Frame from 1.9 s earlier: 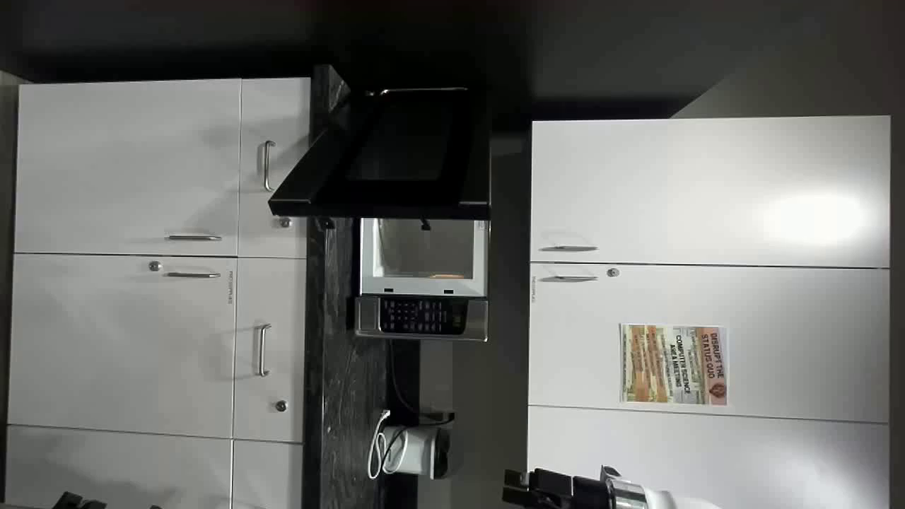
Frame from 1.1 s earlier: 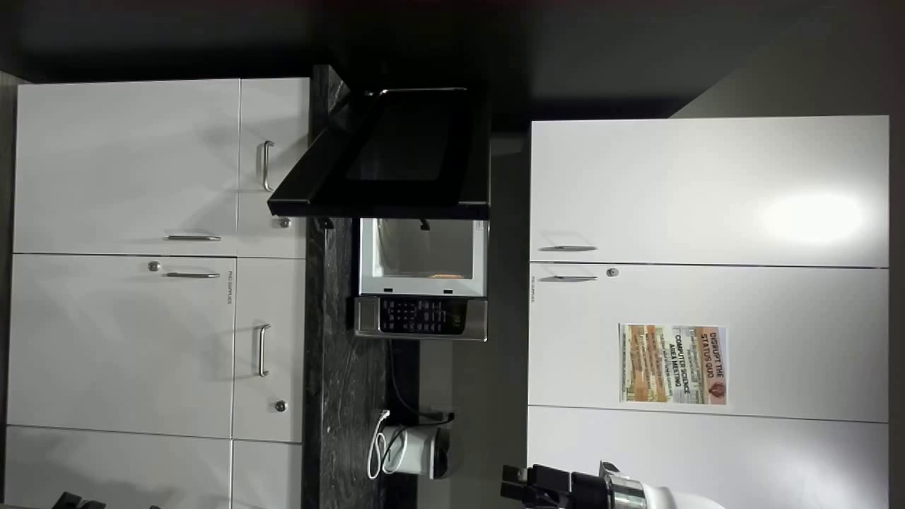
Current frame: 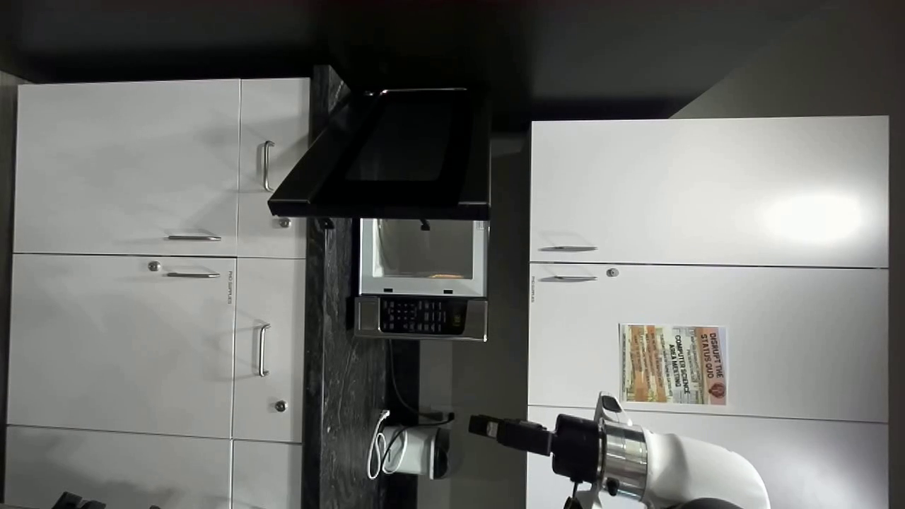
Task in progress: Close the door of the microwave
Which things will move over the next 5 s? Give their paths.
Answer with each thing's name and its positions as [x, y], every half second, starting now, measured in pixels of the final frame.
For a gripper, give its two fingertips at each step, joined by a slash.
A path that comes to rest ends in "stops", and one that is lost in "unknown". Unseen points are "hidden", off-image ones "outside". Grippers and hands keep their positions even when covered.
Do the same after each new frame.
microwave door: [404, 153] [404, 153] [404, 153] [404, 153] [404, 153] [404, 153] [404, 153] [404, 153] [405, 158] [405, 166] [408, 176]
gripper: [480, 421]/[472, 423] [474, 388]/[464, 398] [474, 389]/[464, 398] [460, 357]/[438, 372] [445, 302]/[408, 326] [442, 237]/[397, 264] [439, 184]/[392, 210] [435, 160]/[407, 174] [431, 173]/[429, 174] [441, 216]/[440, 216] [447, 232]/[446, 232]

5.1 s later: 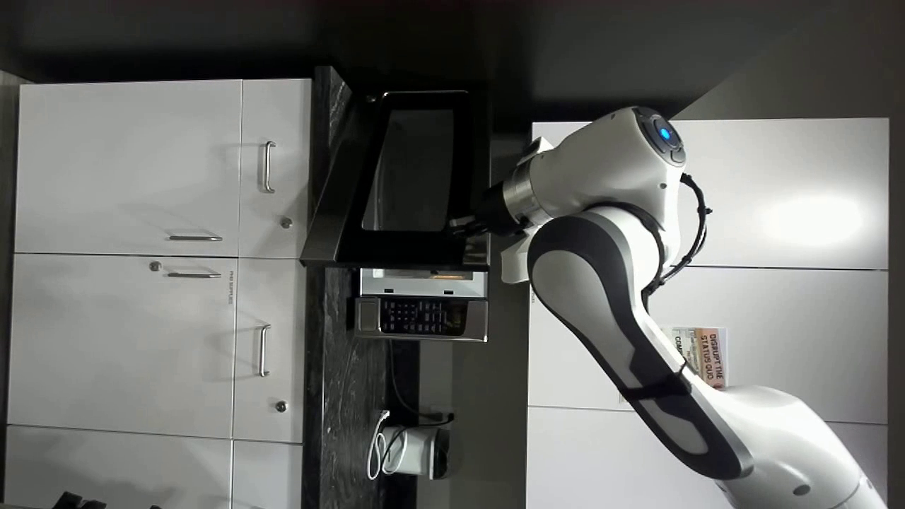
microwave door: [409, 180] [413, 189] [417, 194] stops
gripper: [449, 236]/[448, 236] [463, 252]/[463, 252] [455, 277]/[455, 278] [418, 265]/[418, 265] [401, 288]/[401, 288] [403, 296]/[403, 296] [407, 294]/[406, 294] [415, 288]/[414, 288] [417, 287]/[417, 287] [418, 288]/[418, 288] [422, 294]/[422, 294]

